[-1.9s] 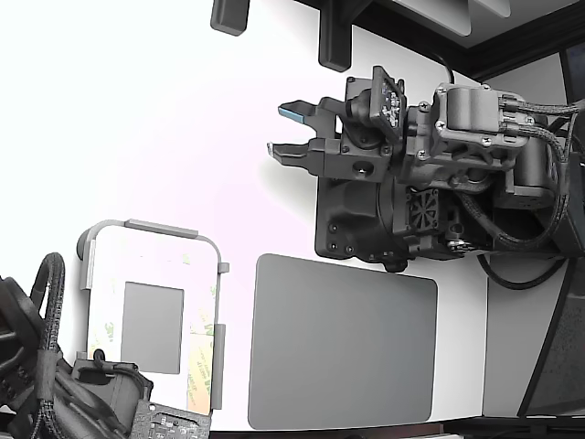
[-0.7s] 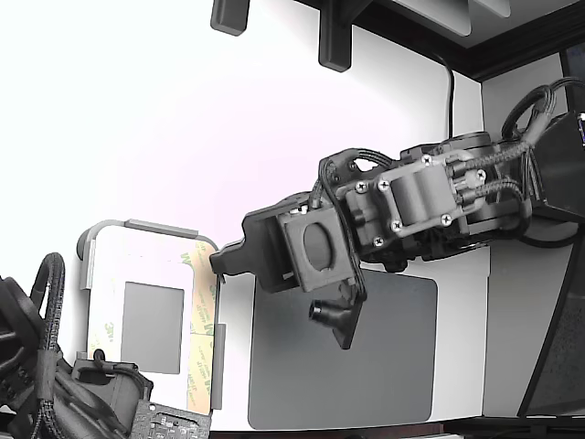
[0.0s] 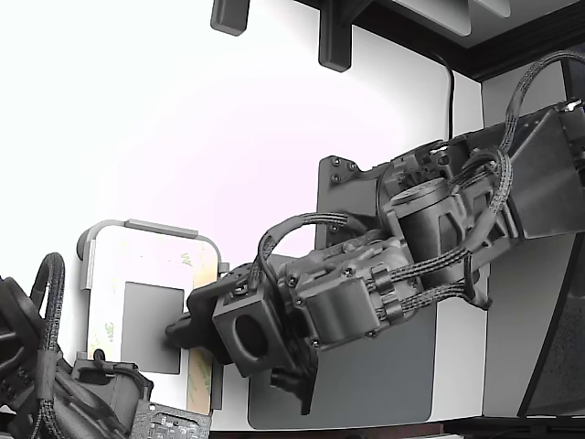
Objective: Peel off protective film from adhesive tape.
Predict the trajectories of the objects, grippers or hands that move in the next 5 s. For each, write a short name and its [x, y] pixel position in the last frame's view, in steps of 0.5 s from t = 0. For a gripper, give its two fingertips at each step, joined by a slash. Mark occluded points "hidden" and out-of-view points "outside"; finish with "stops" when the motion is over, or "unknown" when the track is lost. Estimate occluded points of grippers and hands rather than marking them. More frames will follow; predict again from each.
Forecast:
right gripper: [166, 333]/[174, 336] [167, 365]/[176, 367] [164, 383]/[174, 383] [163, 394]/[173, 393] stops

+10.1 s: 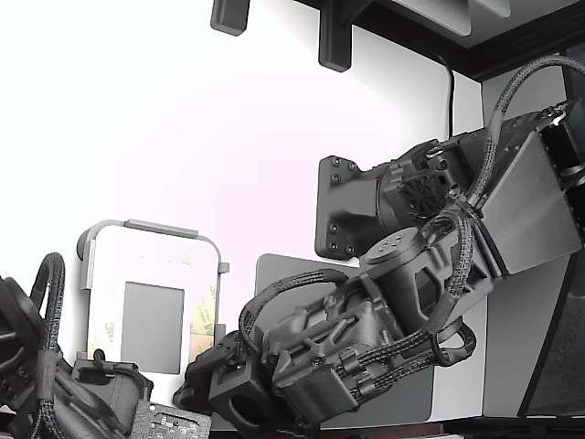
right gripper: [174, 400]/[182, 398] [177, 398]/[185, 397] [178, 397]/[186, 396] [175, 392]/[183, 392] [172, 390]/[181, 390] [169, 385]/[178, 385] [167, 379]/[177, 377] [218, 329]/[224, 312] [273, 188]/[267, 219] [283, 115]/[273, 155] [279, 111]/[269, 150]

